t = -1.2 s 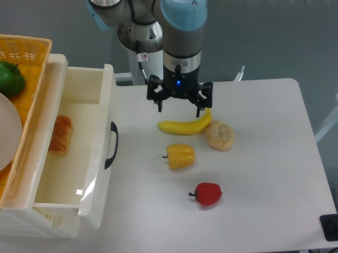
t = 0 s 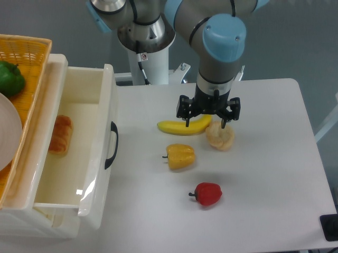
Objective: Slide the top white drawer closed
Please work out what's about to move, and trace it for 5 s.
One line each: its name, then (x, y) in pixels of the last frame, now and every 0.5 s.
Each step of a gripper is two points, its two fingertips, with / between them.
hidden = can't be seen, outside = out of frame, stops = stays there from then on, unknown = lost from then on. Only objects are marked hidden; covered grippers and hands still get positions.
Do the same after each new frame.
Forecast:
white drawer with black handle: (78, 144) (78, 144) (78, 144) (78, 144) (78, 144) (78, 144) (76, 144) (71, 144) (66, 143) (60, 143) (54, 143)
oblong brown bread loaf: (60, 135) (60, 135) (60, 135) (60, 135) (60, 135) (60, 135) (58, 135) (53, 135) (50, 134) hidden hidden
gripper: (222, 126)/(189, 124) (217, 132)/(186, 135) (197, 146)/(167, 149) (175, 159)/(145, 159) (164, 162)/(134, 161) (157, 163)/(128, 161) (155, 161)/(125, 159) (151, 161)/(121, 158) (145, 161)/(115, 157) (140, 162)/(109, 158) (133, 162)/(101, 157)

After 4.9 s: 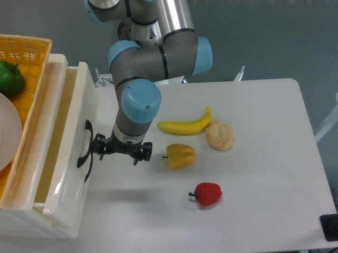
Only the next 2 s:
white drawer with black handle: (54, 143) (49, 143) (45, 142) stops
gripper: (133, 162)/(102, 157) (128, 162)/(97, 157) (124, 164)/(92, 157) (123, 163)/(92, 157) (146, 161)/(114, 156)

